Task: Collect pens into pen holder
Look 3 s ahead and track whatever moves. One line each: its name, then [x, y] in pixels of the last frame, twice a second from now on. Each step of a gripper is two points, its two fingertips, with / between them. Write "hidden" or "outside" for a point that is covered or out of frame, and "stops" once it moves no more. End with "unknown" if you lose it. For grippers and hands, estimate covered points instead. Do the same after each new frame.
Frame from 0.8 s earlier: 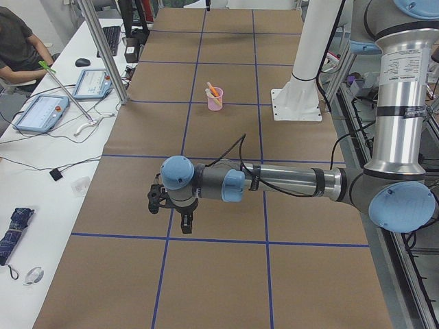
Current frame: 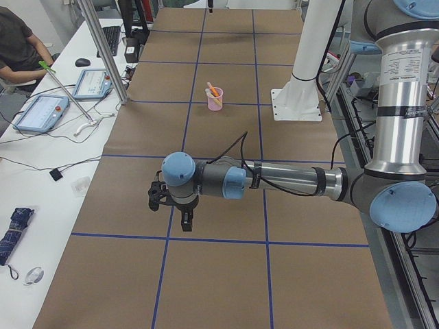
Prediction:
robot's left gripper: [190, 227]/[191, 202] [193, 233]/[194, 209] [198, 239]/[199, 215] [196, 245]/[197, 221] stops

